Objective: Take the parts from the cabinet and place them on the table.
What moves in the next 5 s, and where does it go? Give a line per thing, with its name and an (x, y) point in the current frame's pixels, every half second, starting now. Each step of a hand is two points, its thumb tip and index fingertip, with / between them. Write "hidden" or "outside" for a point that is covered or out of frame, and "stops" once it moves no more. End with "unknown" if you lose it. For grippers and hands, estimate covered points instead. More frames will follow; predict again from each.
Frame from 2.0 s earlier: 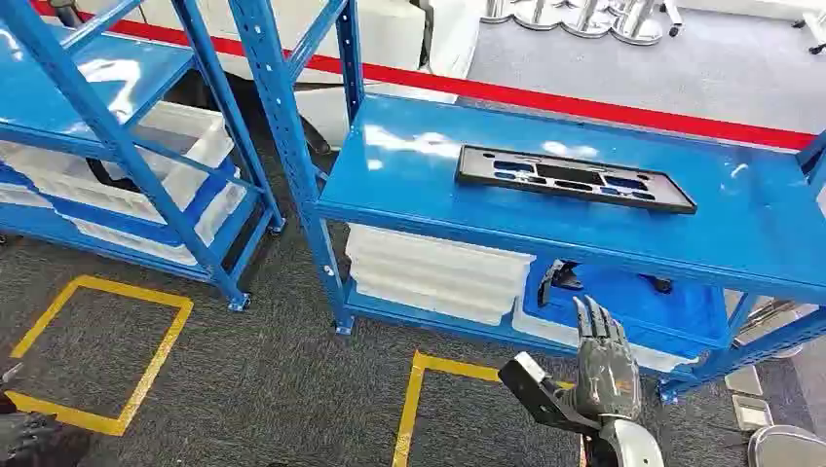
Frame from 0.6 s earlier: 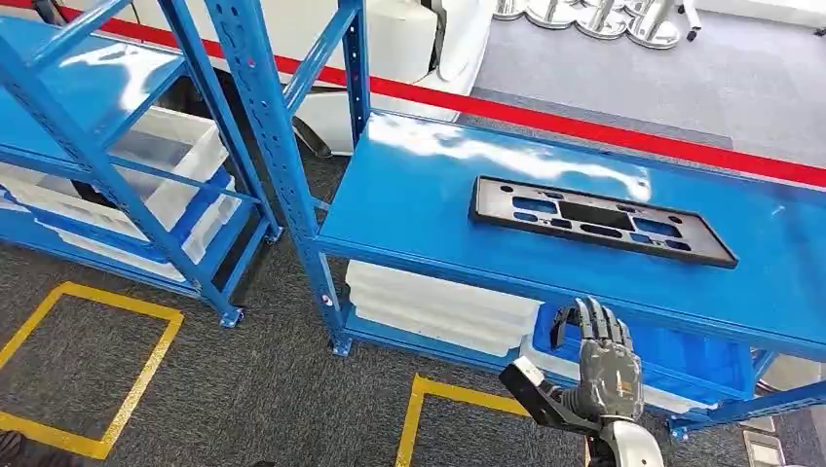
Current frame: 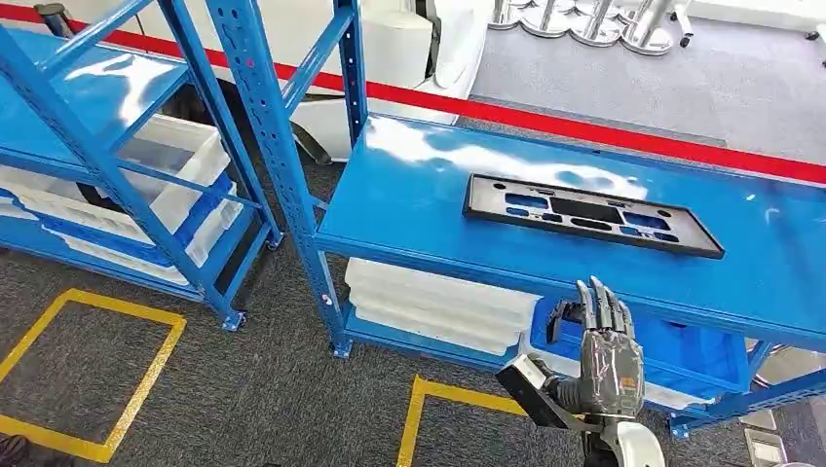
black plastic license plate holder: (592, 215) (583, 213) (590, 212) (598, 212) (610, 226) (622, 240) (630, 286) (637, 331) (634, 342) (622, 342) (611, 340)
right robot hand: (577, 333)/(578, 281) (586, 335)/(589, 284) (583, 338)/(585, 292) (580, 341)/(582, 299) (578, 337)/(585, 293) (577, 333)/(589, 286) (590, 335)/(599, 285) (603, 338)/(610, 283) (602, 340)/(608, 291) (606, 348)/(612, 302) (631, 353)/(640, 312)

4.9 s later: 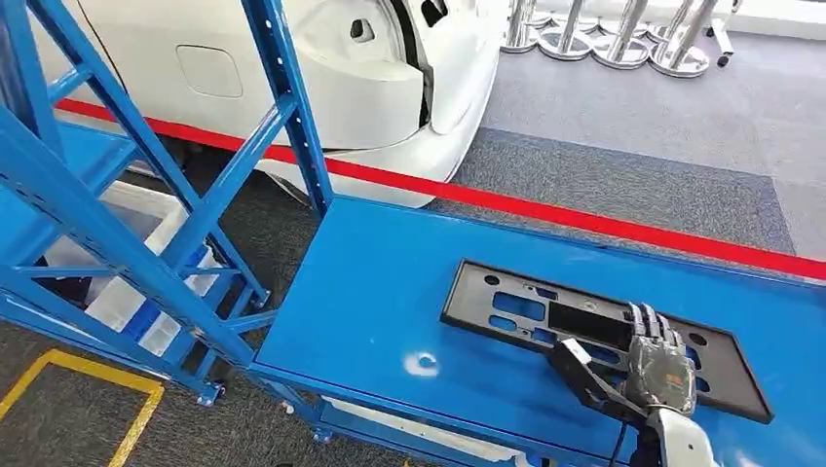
black plastic license plate holder: (601, 338) (649, 350) (629, 301) (608, 252) (688, 173) (740, 189) (753, 211) (745, 217) (737, 223) (728, 218) (718, 211)
right robot hand: (625, 351)/(632, 304) (658, 364)/(669, 342) (640, 341)/(656, 319) (622, 318)/(643, 296) (656, 279)/(692, 269) (684, 289)/(728, 284) (692, 310)/(737, 308) (686, 315)/(729, 312) (680, 319)/(722, 317) (670, 315)/(710, 314) (659, 309)/(698, 310)

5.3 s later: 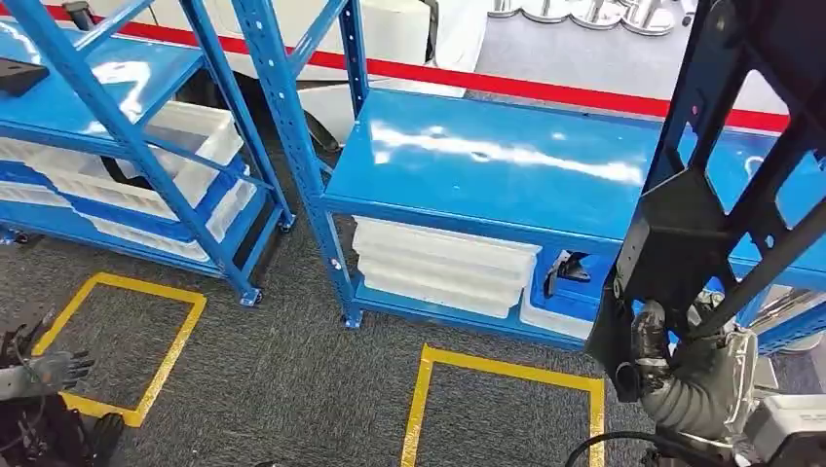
black plastic license plate holder: (712, 206) (708, 205) (697, 201) (679, 201) (671, 201) (676, 201) (682, 201) (687, 201) (675, 200) (647, 199) (631, 199)
right robot hand: (652, 306)/(690, 307) (646, 305)/(685, 306) (632, 302)/(671, 302) (624, 304)/(661, 303) (618, 306)/(655, 303) (619, 306)/(656, 303) (619, 307)/(658, 303) (622, 305)/(661, 301) (614, 303)/(651, 299) (594, 302)/(629, 299) (585, 302)/(619, 299)

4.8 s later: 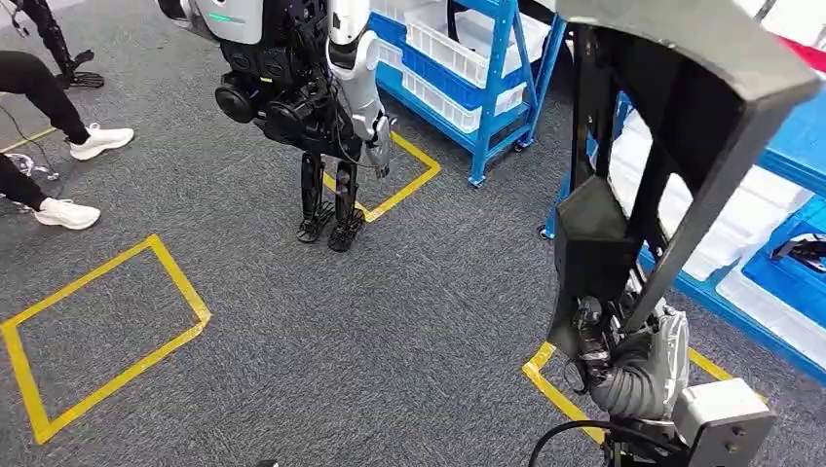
black plastic license plate holder: (639, 199) (619, 199) (606, 199) (593, 200) (581, 200) (573, 201) (570, 201) stops
right robot hand: (589, 301)/(623, 298) (580, 304)/(614, 301) (572, 305)/(606, 302) (565, 306)/(598, 303) (558, 307)/(591, 303) (555, 309)/(588, 305) stops

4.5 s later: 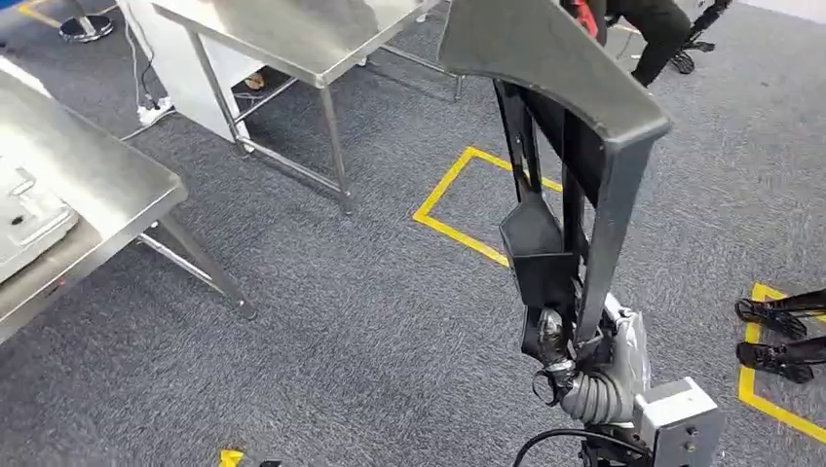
black plastic license plate holder: (564, 203) (563, 203) (563, 203) (554, 203) (552, 205) (551, 206) (549, 206) (544, 210) (534, 216) (524, 222) (517, 217)
right robot hand: (550, 312)/(583, 307) (550, 312)/(583, 306) (550, 311)/(582, 306) (547, 313)/(579, 305) (547, 315)/(580, 306) (547, 315)/(578, 306) (547, 316)/(578, 307) (548, 318)/(577, 307) (546, 320)/(573, 306) (544, 323)/(569, 305) (550, 316)/(570, 294)

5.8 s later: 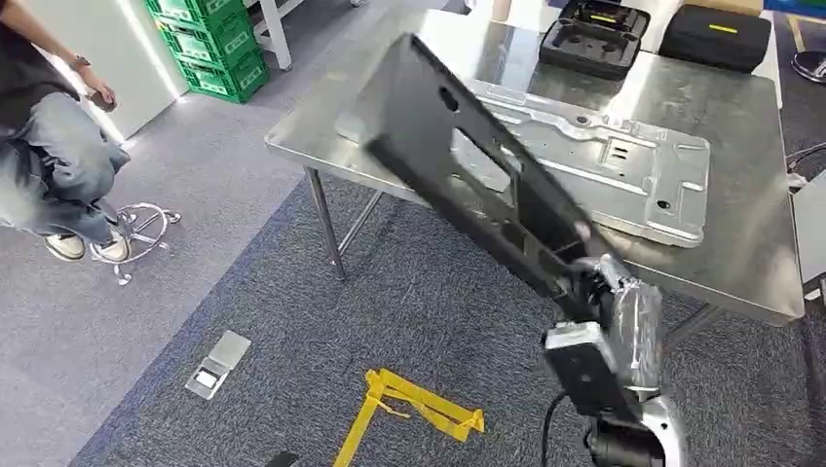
black plastic license plate holder: (508, 196) (541, 182) (568, 181) (569, 186) (572, 199) (569, 209) (555, 215) (548, 222) (550, 232) (533, 247) (510, 259)
right robot hand: (567, 297)/(577, 264) (571, 250)/(580, 205) (583, 234)/(581, 192) (584, 231)/(582, 191) (587, 239)/(587, 199) (584, 245)/(585, 206) (572, 249)/(573, 212) (566, 254)/(566, 219) (567, 262)/(566, 227) (566, 263)/(568, 221) (563, 262)/(569, 209)

